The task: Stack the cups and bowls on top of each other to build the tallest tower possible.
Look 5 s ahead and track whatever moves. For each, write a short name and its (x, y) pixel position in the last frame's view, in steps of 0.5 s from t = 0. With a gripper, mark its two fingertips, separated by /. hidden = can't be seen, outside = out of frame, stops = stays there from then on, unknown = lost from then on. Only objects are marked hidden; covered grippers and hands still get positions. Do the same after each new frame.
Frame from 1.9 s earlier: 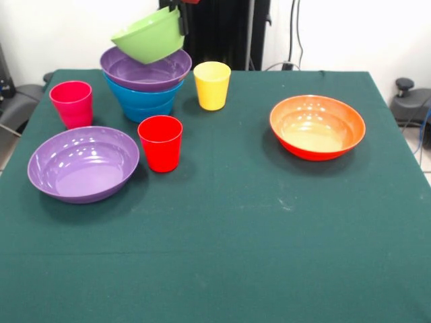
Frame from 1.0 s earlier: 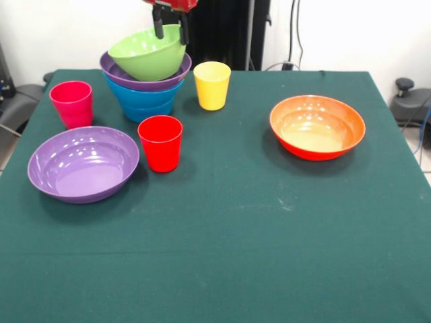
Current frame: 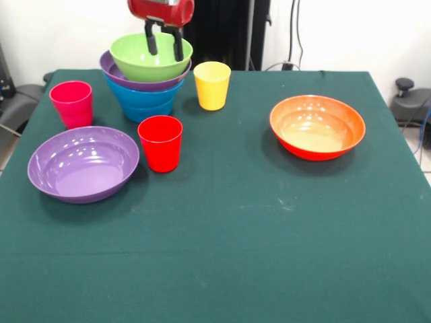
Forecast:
gripper: (177, 59)/(159, 54) (191, 47)/(171, 43) (209, 41)/(186, 37) (256, 52)/(230, 49) (294, 69)/(268, 65) (293, 97)/(268, 91) (282, 120)/(258, 113) (280, 138)/(257, 130) (284, 145)/(261, 137) (306, 141)/(282, 132) (335, 138)/(309, 130)

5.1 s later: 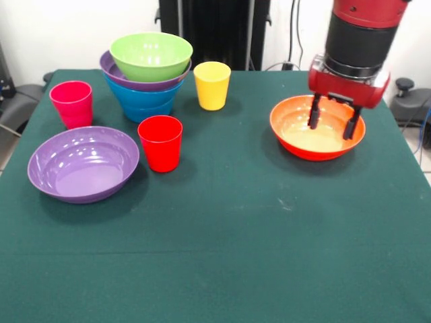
orange bowl: (317, 127) (317, 127) (317, 127) (317, 127) (314, 125) (309, 123) (298, 121) (285, 117) (255, 96) (247, 62) (242, 30)
gripper: (341, 140)/(315, 131) (360, 149)/(336, 139) (360, 155)/(337, 144) (346, 158)/(324, 147) (336, 160)/(316, 149) (330, 158)/(316, 151) (325, 154)/(320, 151) (317, 143)/(314, 142) (288, 107)/(288, 107) (280, 68)/(280, 68) (288, 27)/(288, 27)

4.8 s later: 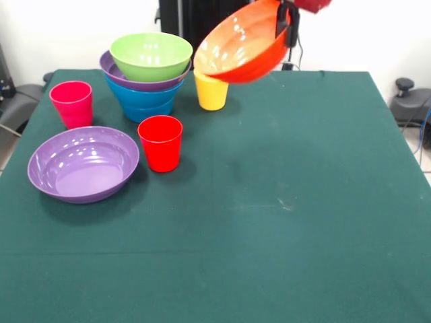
orange bowl: (244, 42) (240, 12) (208, 0) (175, 10) (154, 17) (151, 21) (145, 25) (151, 43) (153, 47) stops
gripper: (285, 44)/(285, 44) (284, 2)/(284, 2) outside outside (172, 11)/(172, 11) (173, 16)/(173, 16) (166, 19)/(166, 19) (165, 24)/(149, 15) (169, 26)/(153, 17) (188, 39)/(170, 30) (196, 70)/(175, 61)

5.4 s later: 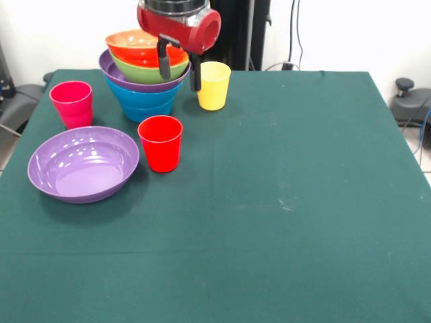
gripper: (190, 91)/(169, 81) (175, 135)/(151, 124) (160, 186)/(134, 176) (142, 195)/(117, 187) (122, 162)/(99, 154) (112, 167)/(89, 160) (122, 193)/(99, 186) (128, 195)/(105, 188) (123, 194)/(100, 188) (130, 197)/(107, 191) (147, 201)/(126, 196)

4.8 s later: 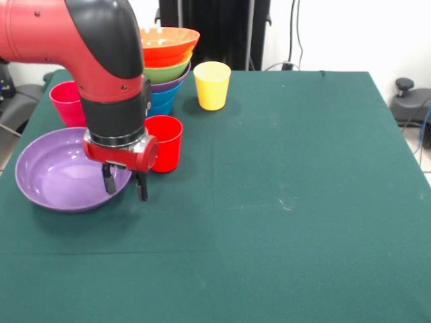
purple bowl: (73, 170) (104, 173) (106, 168) (100, 166) (97, 165) (75, 168) (75, 168) (75, 168) (75, 168) (72, 168) (68, 166)
gripper: (140, 200)/(118, 194) (139, 200)/(133, 198) (135, 200)/(135, 200) (147, 205)/(125, 199) (146, 206)/(124, 200) (136, 186)/(114, 181) (127, 169)/(105, 163) (134, 171)/(112, 165) (144, 173)/(122, 168) (131, 179)/(124, 177) (124, 178)/(118, 176)

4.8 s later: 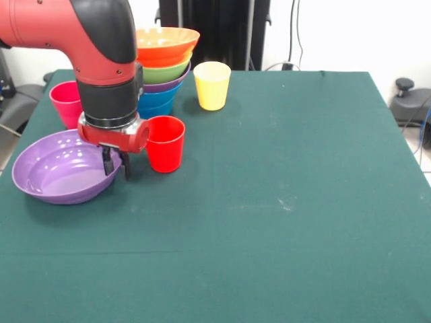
purple bowl: (67, 167) (69, 166) (84, 151) (96, 139) (101, 97) (102, 43) (113, 15) (144, 14) (162, 18) (160, 15) (168, 15)
gripper: (123, 179)/(116, 177) (125, 175)/(118, 173) (125, 149)/(125, 149) (148, 134)/(148, 134) (148, 94)/(148, 94) (152, 23)/(152, 23) outside outside (210, 2)/(210, 2) (201, 3)/(201, 3) outside

